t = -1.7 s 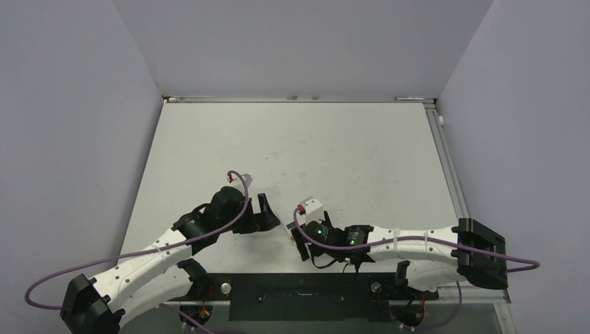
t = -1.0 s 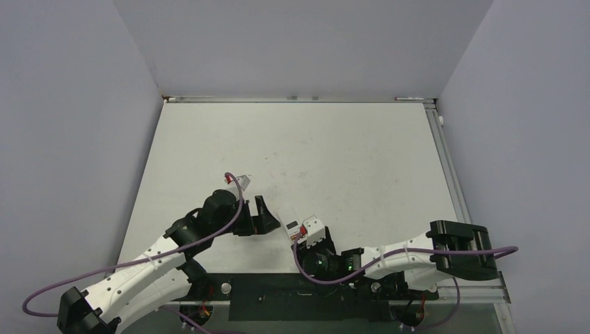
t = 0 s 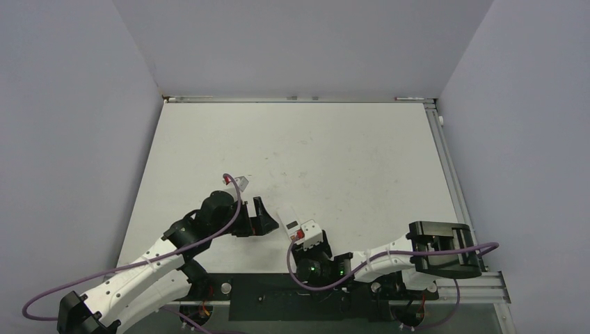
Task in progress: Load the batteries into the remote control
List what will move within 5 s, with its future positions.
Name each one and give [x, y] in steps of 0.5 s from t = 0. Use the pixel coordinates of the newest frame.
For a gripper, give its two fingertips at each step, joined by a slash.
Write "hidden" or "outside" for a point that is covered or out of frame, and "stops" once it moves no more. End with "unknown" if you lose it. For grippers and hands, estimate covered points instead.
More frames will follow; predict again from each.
robot's left gripper: [256, 225]/[278, 224] [255, 227]/[277, 225] [254, 226]/[276, 225] [271, 191]/[294, 190] [298, 194]/[307, 194] [291, 208]/[297, 208] [286, 208]/[295, 208] [258, 198]/[274, 195] [241, 207]/[261, 203] [226, 199]/[251, 197] [224, 200]/[250, 199]
robot's right gripper: [296, 251]/[312, 243] [299, 250]/[311, 243] [298, 246]/[310, 238] [308, 237]/[320, 229] [318, 239]/[330, 231] [317, 239]/[329, 232] [311, 234]/[322, 224] [313, 224]/[321, 211] [311, 234]/[317, 221] [307, 238]/[313, 226] [306, 237]/[312, 225]

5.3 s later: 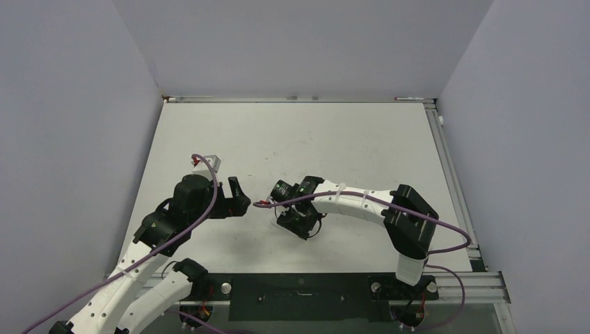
robot's left gripper: [223, 200]/[249, 200] [223, 201]/[249, 200] [223, 200]/[249, 200] [223, 201]/[249, 200] [223, 201]/[249, 200] [223, 201]/[249, 200] [223, 201]/[249, 200] [231, 204]/[257, 204] [248, 216]/[271, 213] [260, 217]/[276, 215] [268, 218]/[279, 216]
robot's right gripper: [305, 236]/[312, 224] [305, 237]/[312, 225] [305, 238]/[311, 226] [304, 238]/[310, 226] [304, 237]/[311, 225] [304, 235]/[308, 228] [300, 233]/[306, 224] [301, 221]/[309, 214] [313, 221]/[325, 217] [312, 223]/[323, 222] [307, 224]/[317, 224]

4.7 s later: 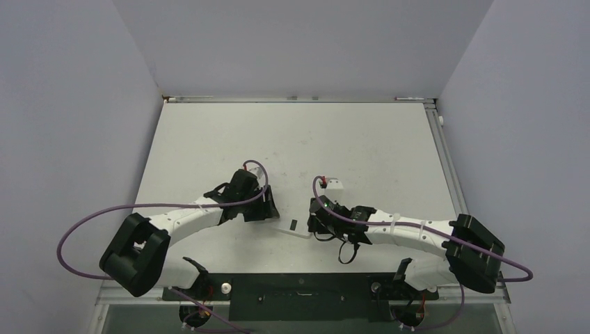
robot's left gripper: [265, 217]/[278, 215] [271, 219]/[279, 218] [273, 219]/[280, 218] [274, 219]/[280, 219] [274, 219]/[280, 219] [271, 222]/[281, 222] [259, 213]/[278, 213] [247, 209]/[272, 207] [241, 213]/[265, 211] [240, 215]/[264, 212] [241, 221]/[264, 217]
robot's right gripper: [309, 223]/[319, 222] [307, 225]/[316, 226] [306, 228]/[313, 228] [307, 228]/[312, 228] [307, 228]/[312, 229] [305, 229]/[312, 228] [301, 222]/[320, 212] [303, 229]/[318, 212] [297, 236]/[310, 217] [294, 237]/[306, 220] [293, 242]/[302, 229]

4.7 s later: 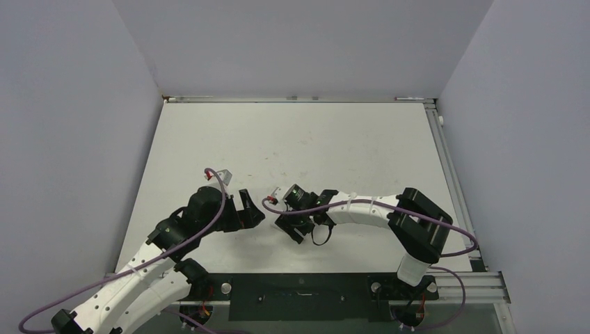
white and red remote control: [293, 225] [294, 222] [294, 219] [293, 212] [287, 214] [281, 219] [280, 218] [281, 217] [284, 209] [290, 207] [294, 210]
robot's left gripper: [240, 218]/[264, 215] [242, 224]/[265, 220] [257, 227]/[274, 220] [275, 212]/[281, 206] [279, 209]/[282, 206] [281, 207]/[281, 205] [281, 205]/[280, 204] [281, 205]/[281, 204] [282, 197]/[285, 195] [286, 199]/[298, 196] [289, 202]/[302, 200]
robot's right gripper: [293, 239]/[305, 223] [295, 243]/[305, 231] [297, 235]/[310, 228] [291, 224]/[300, 220] [289, 227]/[291, 224] [283, 235]/[284, 231] [282, 232]/[283, 228] [282, 232]/[283, 227] [300, 214]/[314, 206] [328, 209]/[351, 204] [335, 208]/[359, 206]

